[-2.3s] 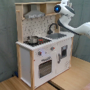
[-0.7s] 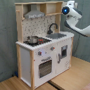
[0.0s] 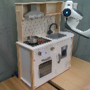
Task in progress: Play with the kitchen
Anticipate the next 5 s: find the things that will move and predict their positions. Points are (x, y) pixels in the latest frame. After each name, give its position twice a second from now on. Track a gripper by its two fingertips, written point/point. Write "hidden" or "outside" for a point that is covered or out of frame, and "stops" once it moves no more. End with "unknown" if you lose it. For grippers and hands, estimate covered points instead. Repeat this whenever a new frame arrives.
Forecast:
gripper: (69, 6)/(68, 15) (66, 5)/(65, 14) (63, 6)/(63, 15) (57, 10)/(58, 18) (52, 14)/(54, 22) (51, 20)/(54, 26) (51, 27)/(54, 32) (52, 33)/(55, 37) (52, 38)/(56, 41) (53, 41)/(56, 45) (54, 44)/(56, 49)

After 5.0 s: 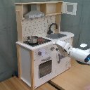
gripper: (54, 44)/(56, 49) (54, 46)/(56, 51) (55, 47)/(56, 53) (55, 51)/(56, 57) (55, 52)/(56, 59) (55, 54)/(55, 61) (54, 55)/(55, 61) (51, 55)/(51, 62) (49, 54)/(49, 61) (49, 58)/(49, 58) (50, 59)/(50, 59)

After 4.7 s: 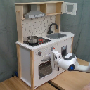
white oven door with window and grey handle: (46, 69) (47, 70) (48, 71) (49, 72) (49, 73) (50, 74) (50, 74) (50, 74) (49, 73) (49, 72) (49, 72)
gripper: (49, 58)/(49, 58) (51, 59)/(51, 59) (52, 60)/(52, 60) (53, 61)/(53, 61) (53, 62)/(53, 62) (54, 63)/(54, 63) (54, 64)/(54, 64) (55, 60)/(55, 67) (58, 60)/(57, 68) (58, 57)/(58, 64) (57, 53)/(58, 61)

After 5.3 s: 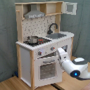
white oven door with window and grey handle: (48, 71) (48, 71) (47, 71) (47, 70) stops
gripper: (57, 51)/(58, 58) (58, 48)/(60, 55) (58, 46)/(61, 53) (59, 46)/(63, 53) (58, 48)/(62, 54) (57, 49)/(60, 56) (55, 51)/(58, 58) (55, 52)/(57, 59) (55, 53)/(56, 59) (54, 54)/(55, 61) (54, 55)/(54, 61)

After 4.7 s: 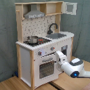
white oven door with window and grey handle: (47, 70) (47, 70) (47, 70) (47, 70) (47, 70) (49, 72) (49, 73) (50, 73) (50, 74) (50, 73) (49, 72)
gripper: (54, 54)/(55, 61) (54, 55)/(53, 62) (53, 56)/(52, 63) (51, 56)/(51, 63) (50, 59)/(50, 59) (53, 61)/(53, 61) (53, 62)/(53, 62) (54, 63)/(54, 63) (54, 59)/(54, 67) (56, 59)/(55, 66) (58, 57)/(57, 64)

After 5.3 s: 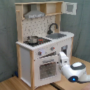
gripper: (58, 55)/(58, 62) (58, 52)/(58, 59) (57, 49)/(59, 56) (57, 47)/(60, 54) (57, 44)/(61, 51) (57, 43)/(61, 49) (56, 42)/(62, 48) (56, 42)/(62, 47) (55, 43)/(62, 47) (55, 44)/(62, 47) (55, 45)/(62, 47)

